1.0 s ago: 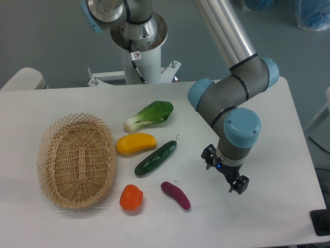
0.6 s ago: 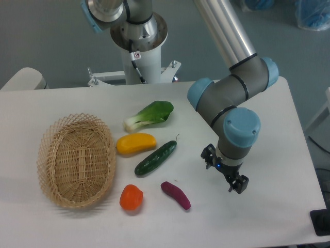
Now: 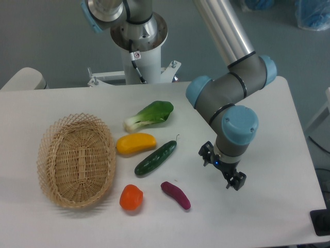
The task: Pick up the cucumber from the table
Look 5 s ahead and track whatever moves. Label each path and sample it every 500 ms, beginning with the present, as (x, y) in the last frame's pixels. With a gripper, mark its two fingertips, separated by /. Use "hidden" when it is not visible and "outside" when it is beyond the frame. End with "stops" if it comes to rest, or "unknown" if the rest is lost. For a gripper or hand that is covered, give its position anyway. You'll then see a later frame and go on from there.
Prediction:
dark green cucumber: (156, 158) (156, 158) (156, 158) (156, 158) (156, 158) (156, 158) (158, 162) (169, 166) (191, 175) (202, 184) (208, 189)
gripper: (229, 186)/(208, 166) (219, 169)/(198, 151) (202, 164)/(181, 147) (189, 161)/(169, 144) (173, 165)/(152, 150) (170, 168)/(149, 154) (163, 165)/(155, 160) (170, 168)/(167, 166) (194, 176)/(191, 174) (210, 189)/(208, 187) (212, 190)/(208, 187)

